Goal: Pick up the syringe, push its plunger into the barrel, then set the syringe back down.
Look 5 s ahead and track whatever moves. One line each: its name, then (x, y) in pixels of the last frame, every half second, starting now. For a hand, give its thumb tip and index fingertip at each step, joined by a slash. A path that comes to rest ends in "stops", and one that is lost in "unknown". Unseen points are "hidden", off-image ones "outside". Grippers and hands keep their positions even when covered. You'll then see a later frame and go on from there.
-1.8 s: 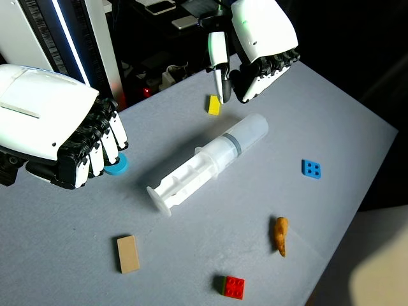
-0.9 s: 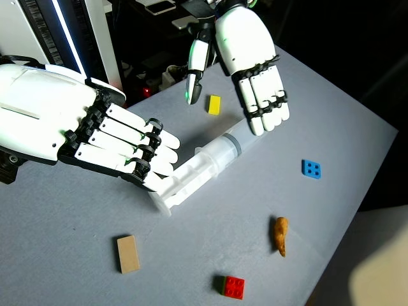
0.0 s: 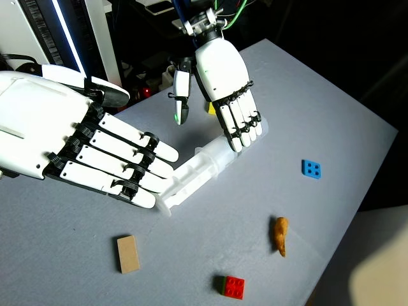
left robot hand: (128, 98)/(177, 157) (128, 98)/(177, 157) (128, 98)/(176, 157) (128, 99)/(177, 156) (128, 98)/(177, 156) (128, 100)/(177, 157) (128, 99)/(177, 157) (128, 99)/(177, 157) (129, 100)/(178, 157) (131, 103)/(176, 166) (127, 107)/(153, 198)
right robot hand: (180, 124)/(238, 151) (183, 126)/(239, 153) (185, 129)/(240, 156) (187, 135)/(239, 163) (193, 141)/(242, 170) (197, 147)/(247, 176) (196, 152)/(244, 181) (196, 152)/(242, 182) (197, 150)/(233, 173) (196, 146)/(226, 170) (198, 141)/(227, 174)

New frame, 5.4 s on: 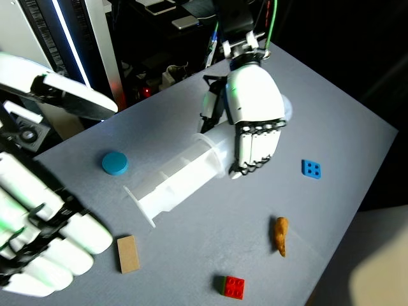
large translucent plastic syringe: (213, 154) (225, 151) (232, 149) (235, 148) (236, 148) (236, 148) (237, 148) (242, 146) (251, 143) (263, 138) (273, 133)
left robot hand: (117, 110)/(110, 244) (115, 121)/(87, 258) (118, 128)/(85, 250) (122, 135)/(90, 245) (153, 130)/(134, 228) (168, 124)/(155, 220) (183, 117)/(173, 206) (191, 114)/(183, 200) (205, 101)/(200, 189) (224, 79)/(227, 168) (239, 67)/(248, 149)
right robot hand: (202, 137)/(233, 177) (215, 134)/(243, 175) (223, 131)/(250, 174) (226, 129)/(252, 172) (226, 129)/(253, 173) (226, 129)/(254, 172) (227, 129)/(254, 172) (231, 130)/(259, 172) (235, 130)/(264, 171) (240, 129)/(269, 169) (242, 128)/(272, 168)

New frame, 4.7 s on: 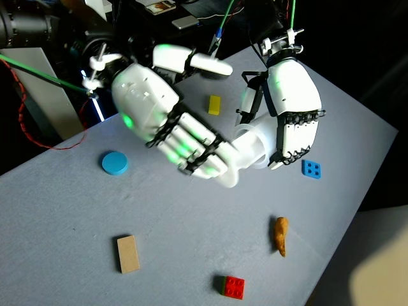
large translucent plastic syringe: (269, 136) (276, 131) (273, 129) (261, 133) (244, 141) (228, 148) (222, 155) (221, 160) (220, 161) (219, 167) (218, 170)
left robot hand: (232, 71)/(238, 157) (244, 64)/(254, 143) (238, 59)/(253, 136) (221, 62)/(242, 139) (205, 75)/(232, 146) (191, 92)/(220, 158) (185, 115)/(207, 184) (187, 107)/(211, 175) (189, 102)/(214, 170) (190, 100)/(215, 167) (190, 100)/(215, 166)
right robot hand: (242, 128)/(272, 168) (242, 128)/(272, 168) (237, 127)/(265, 169) (226, 129)/(251, 172) (211, 136)/(232, 178) (198, 144)/(216, 184) (190, 156)/(211, 189) (189, 159)/(207, 193) (188, 159)/(208, 195) (178, 155)/(216, 206) (183, 151)/(235, 207)

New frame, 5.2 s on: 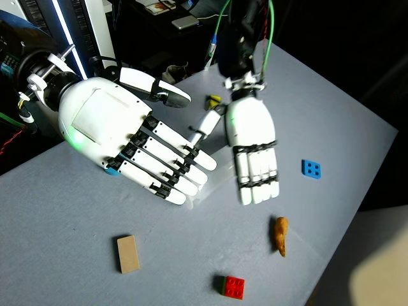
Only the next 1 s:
left robot hand: (190, 100)/(215, 166) (189, 100)/(214, 166) (184, 101)/(193, 154)
right robot hand: (188, 149)/(246, 204) (219, 140)/(288, 174) (237, 131)/(280, 151)

